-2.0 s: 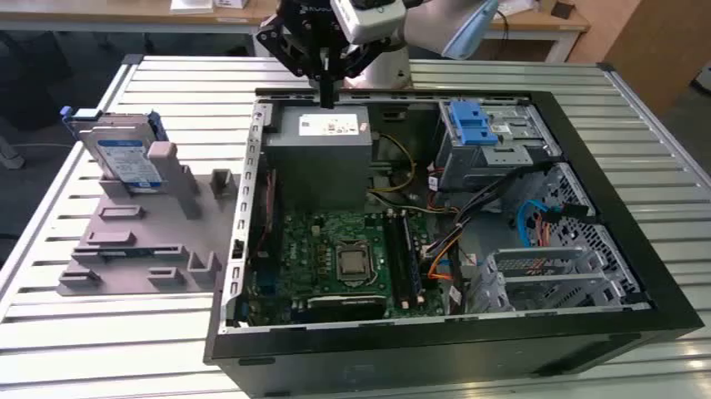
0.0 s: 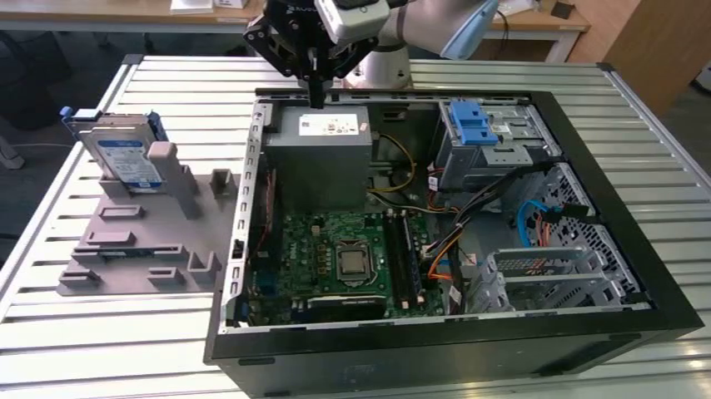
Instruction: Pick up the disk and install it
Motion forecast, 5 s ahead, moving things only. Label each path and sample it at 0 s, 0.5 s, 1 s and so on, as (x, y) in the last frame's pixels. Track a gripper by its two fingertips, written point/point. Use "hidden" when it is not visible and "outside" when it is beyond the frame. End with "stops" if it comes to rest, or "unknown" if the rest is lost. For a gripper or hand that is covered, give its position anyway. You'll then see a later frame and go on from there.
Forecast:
gripper: (321, 106)/(321, 106) (315, 107)/(314, 107) (309, 107)/(308, 107) (303, 107)/(302, 107) (297, 107)/(296, 107) (290, 107)/(289, 107) (282, 108)/(281, 108) (273, 108)/(273, 108) (266, 108)/(265, 108) (256, 108)/(256, 108) (246, 108)/(246, 108)

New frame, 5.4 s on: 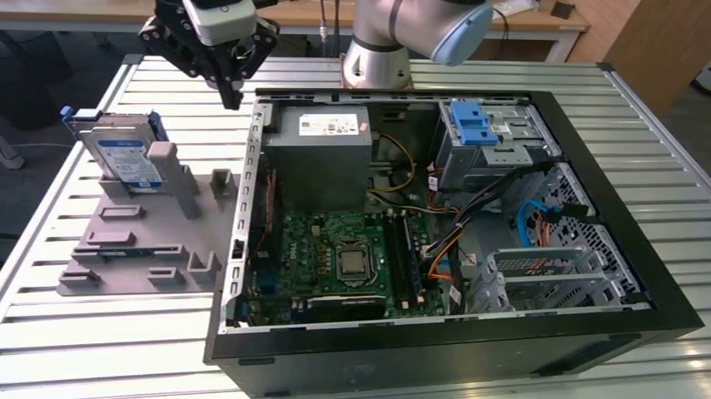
gripper: (238, 108)/(238, 108) (229, 108)/(229, 108) (221, 108)/(220, 108) (212, 108)/(212, 108) (204, 108)/(203, 108) (195, 108)/(194, 108) (184, 107)/(184, 107) (173, 106)/(172, 106) (163, 103)/(163, 103) (152, 101)/(152, 101) (142, 98)/(142, 98)

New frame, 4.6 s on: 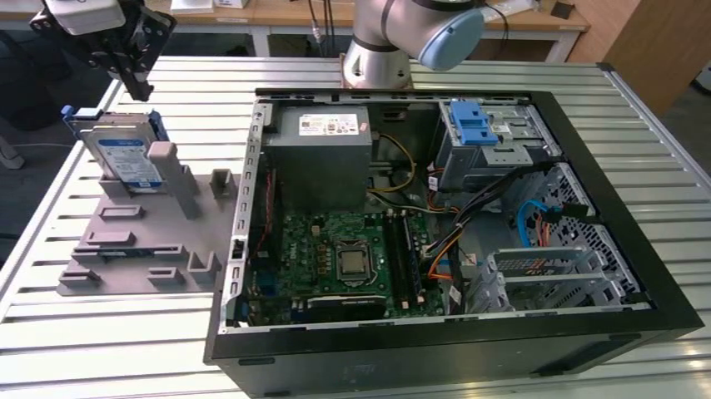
gripper: (150, 100)/(150, 100) (141, 98)/(140, 98) (132, 97)/(132, 97) (123, 97)/(122, 96) (113, 97)/(112, 97) (102, 98)/(101, 98) (92, 98)/(91, 98) (85, 98)/(84, 98) (79, 98)/(78, 98) stops

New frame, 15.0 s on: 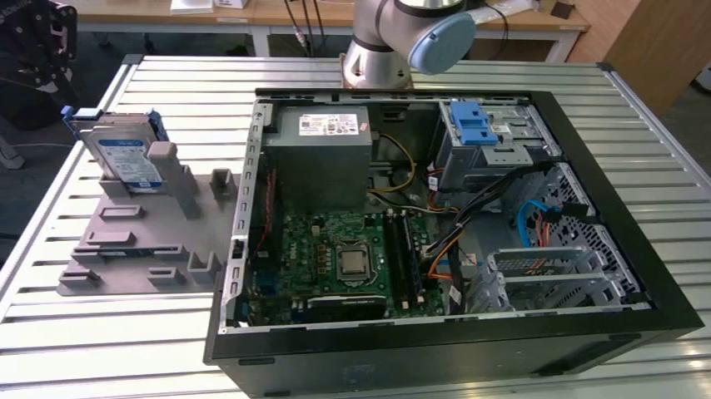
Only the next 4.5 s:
gripper: (73, 106)/(73, 106) (78, 105)/(76, 107) (88, 99)/(77, 110) (92, 96)/(75, 116) (93, 97)/(77, 119) (96, 100)/(81, 122) (98, 103)/(83, 125) (98, 104)/(83, 126) stops

